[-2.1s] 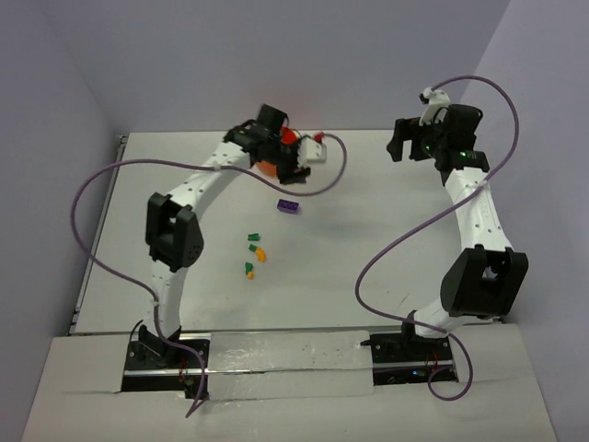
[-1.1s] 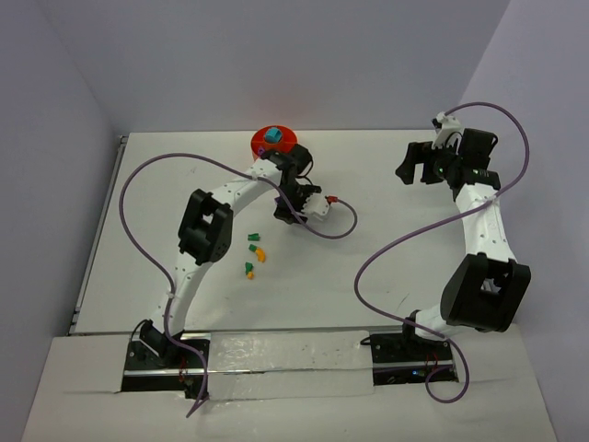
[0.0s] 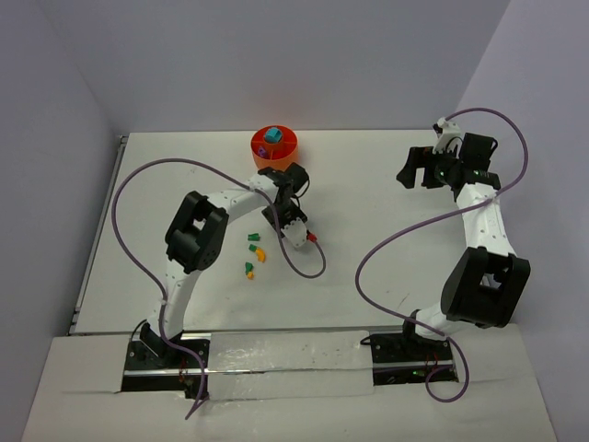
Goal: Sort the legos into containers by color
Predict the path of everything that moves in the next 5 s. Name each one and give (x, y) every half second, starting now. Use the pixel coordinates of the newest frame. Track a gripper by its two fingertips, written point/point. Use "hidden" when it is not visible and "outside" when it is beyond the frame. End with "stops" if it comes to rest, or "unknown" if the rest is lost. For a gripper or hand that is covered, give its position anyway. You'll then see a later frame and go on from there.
purple lego brick: hidden hidden hidden hidden (240, 146) (248, 140) (255, 141) (258, 144) stops
robot's left gripper: (286, 215)/(275, 222) (289, 211)/(282, 216) (305, 207)/(299, 214) (276, 163)/(277, 170) (235, 124)/(239, 129) (247, 130)/(251, 134) (252, 128)/(255, 133) (253, 131)/(257, 136) (257, 135)/(261, 140) (255, 133)/(263, 145) (246, 110)/(260, 125)
robot's right gripper: (398, 176)/(425, 174) (398, 177)/(424, 174) (397, 176)/(423, 174) (394, 176)/(420, 175) (387, 176)/(412, 175) (387, 174)/(412, 174) (384, 176)/(409, 176) stops

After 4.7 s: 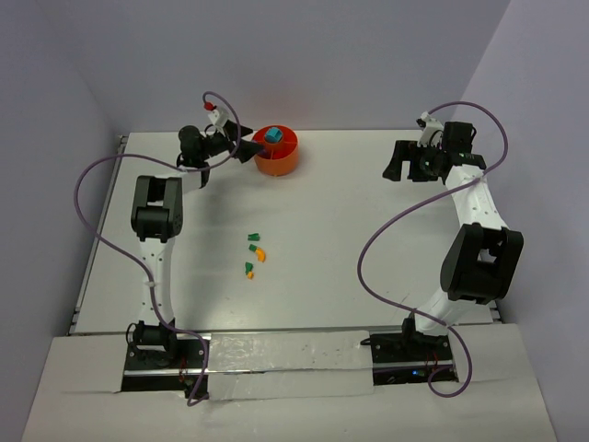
green lego brick: (253, 237) (253, 237) (253, 237) (253, 237) (253, 237) (253, 237) (253, 237) (253, 237) (253, 235) (244, 169) (244, 121)
robot's left gripper: (253, 131)/(264, 145) (235, 83)/(252, 103) (237, 171)/(252, 189) (233, 184)/(246, 204) (228, 189)/(241, 212) (257, 215)/(259, 234) (259, 223)/(257, 239) (258, 230)/(257, 239) (257, 233)/(256, 236) (248, 156)/(249, 159) (246, 113)/(248, 115)
robot's right gripper: (383, 174)/(408, 174) (382, 173)/(407, 171) (371, 186)/(397, 179) (371, 189)/(397, 181) (372, 189)/(397, 181) (371, 192)/(397, 184) (371, 200)/(396, 191) (371, 201)/(397, 192) (372, 201)/(397, 192) (371, 200)/(396, 192) (370, 194)/(395, 188)

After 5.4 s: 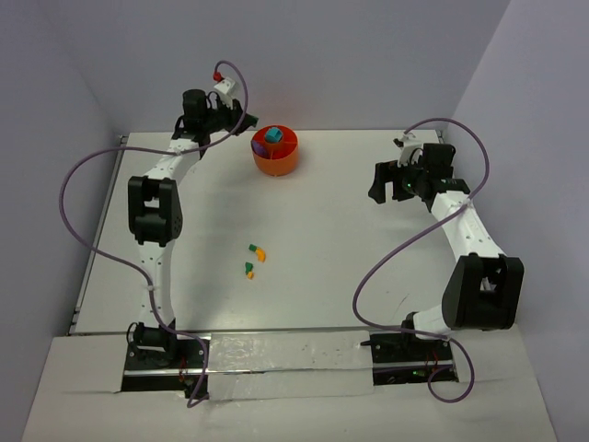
robot's left gripper: (253, 119)/(256, 120) (260, 125)/(261, 126) (264, 122)/(265, 123) (260, 119)/(266, 123) (247, 113)/(252, 119) (239, 223)/(239, 236) (246, 240)/(244, 251) (251, 240)/(247, 254) (255, 241)/(251, 253) (255, 243)/(253, 248) (259, 234)/(250, 253)
robot's right gripper: (370, 193)/(395, 187) (369, 194)/(395, 189) (369, 193)/(395, 188) (369, 193)/(395, 187) (363, 194)/(388, 186) (347, 217)/(370, 209) stops

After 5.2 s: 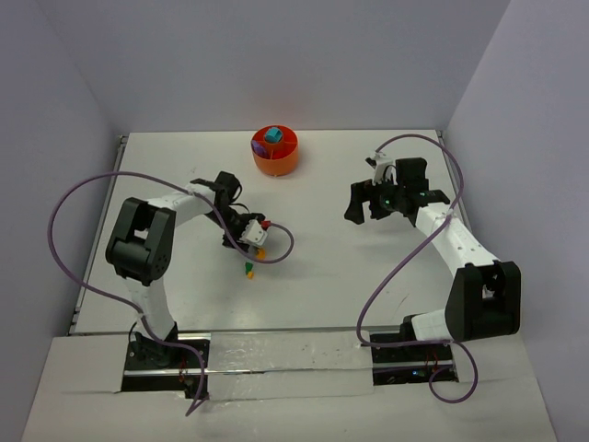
curved orange lego piece: (260, 254) (260, 254) (261, 253) (266, 243) (277, 212) (285, 206) (286, 207) (289, 208) (288, 207) (289, 200) (291, 199)
robot's left gripper: (258, 235)/(249, 252) (262, 243)/(252, 256) (263, 247)/(255, 257) (261, 247)/(260, 249) (270, 204)/(271, 208) (279, 207)/(280, 210) (281, 208)/(281, 211) (282, 208)/(282, 211) (282, 208)/(282, 211) (283, 199)/(283, 202) (284, 197)/(285, 201)
robot's right gripper: (345, 215)/(368, 207) (345, 217)/(368, 208) (346, 218)/(369, 209) (344, 217)/(367, 209) (324, 209)/(334, 209) (295, 202)/(302, 203) (288, 207)/(295, 210) (285, 205)/(288, 207) (287, 207)/(287, 207) (287, 197)/(287, 197) (289, 197)/(289, 197)

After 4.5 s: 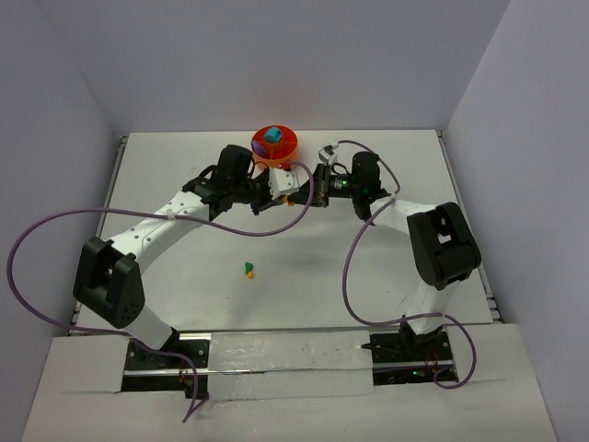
small green lego brick: hidden hidden hidden hidden (243, 170) (230, 144) (226, 136) (225, 130) (233, 127) (243, 124) (253, 122)
curved orange lego piece: (289, 200) (291, 199) hidden (296, 179) (301, 124) (294, 135) (288, 136) (287, 139) hidden hidden hidden
robot's left gripper: (282, 199)/(283, 203) (285, 197)/(285, 201) (275, 207)/(275, 210) (258, 206)/(259, 209) (242, 169)/(244, 171) (230, 144)/(232, 145) (226, 139)/(228, 140) (225, 131)/(227, 132) (225, 130)/(227, 131) (237, 109)/(239, 110) (253, 123)/(255, 124)
robot's right gripper: (287, 198)/(287, 198) (289, 197)/(289, 197) (289, 198)/(289, 198) (297, 179)/(297, 179) (303, 124)/(303, 124) (295, 138)/(295, 137) (288, 135)/(288, 135) (286, 135)/(288, 134) (280, 137)/(294, 131) (285, 121)/(310, 111) (318, 122)/(345, 115)

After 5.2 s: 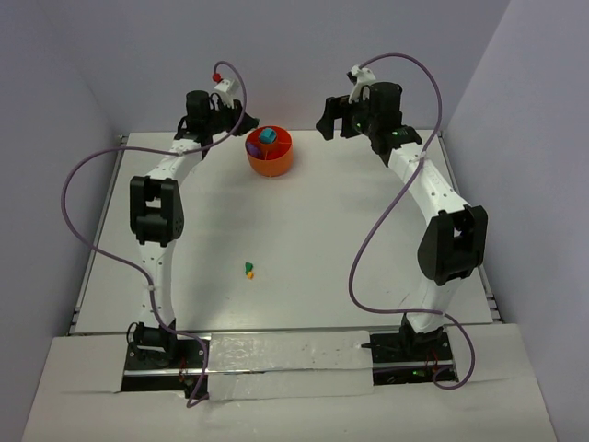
robot's left gripper: (256, 122)/(258, 122) (256, 128)/(258, 129) (252, 122)/(259, 124) (251, 123)/(257, 127) (239, 189)/(238, 203) (248, 256)/(238, 268) (254, 260)/(243, 269) (254, 259)/(243, 268) (254, 264)/(245, 271) (252, 267)/(247, 270) (261, 252)/(257, 256)
robot's right gripper: (317, 125)/(344, 118) (316, 126)/(342, 120) (316, 127)/(342, 121) (316, 132)/(341, 125) (343, 151)/(369, 146) (347, 167)/(373, 162) (349, 171)/(374, 166) (352, 172)/(377, 167) (353, 174)/(378, 170) (352, 175)/(377, 171) (333, 196)/(349, 196)

